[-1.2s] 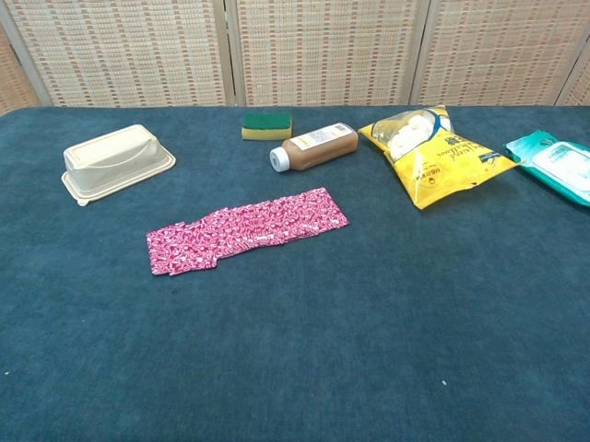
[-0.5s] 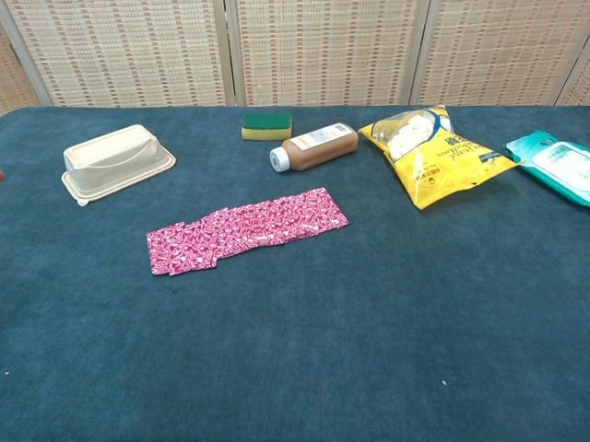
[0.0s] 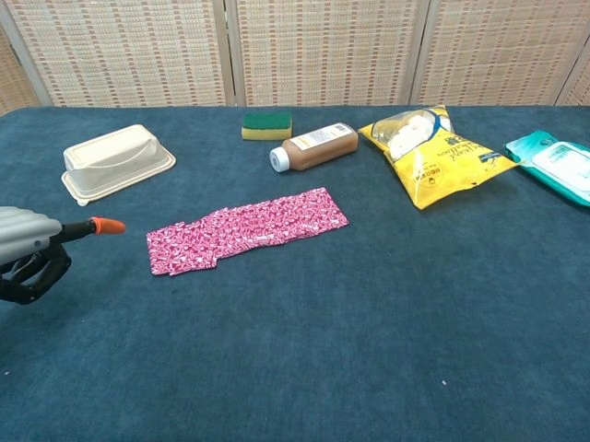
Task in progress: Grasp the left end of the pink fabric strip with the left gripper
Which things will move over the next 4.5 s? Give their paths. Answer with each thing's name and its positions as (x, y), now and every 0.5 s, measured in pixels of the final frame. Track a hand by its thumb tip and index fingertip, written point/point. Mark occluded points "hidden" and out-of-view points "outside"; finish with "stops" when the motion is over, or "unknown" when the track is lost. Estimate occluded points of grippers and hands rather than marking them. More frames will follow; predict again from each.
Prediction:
pink patterned card: (168, 247) (168, 247) (164, 248) (134, 253) (65, 273) (13, 296) stops
pink patterned card: (172, 250) (172, 250) (172, 250) (172, 250) (172, 250) (172, 250) (169, 250) (141, 244) (95, 237) (72, 239)
left robot hand: (53, 247)/(125, 227) (91, 246)/(160, 228) (112, 259)/(175, 248) (82, 266)/(145, 257) (19, 273)/(79, 267) (28, 262)/(73, 258) (110, 260)/(170, 244) (82, 258)/(142, 244) (45, 237)/(99, 229) (33, 217)/(78, 217)

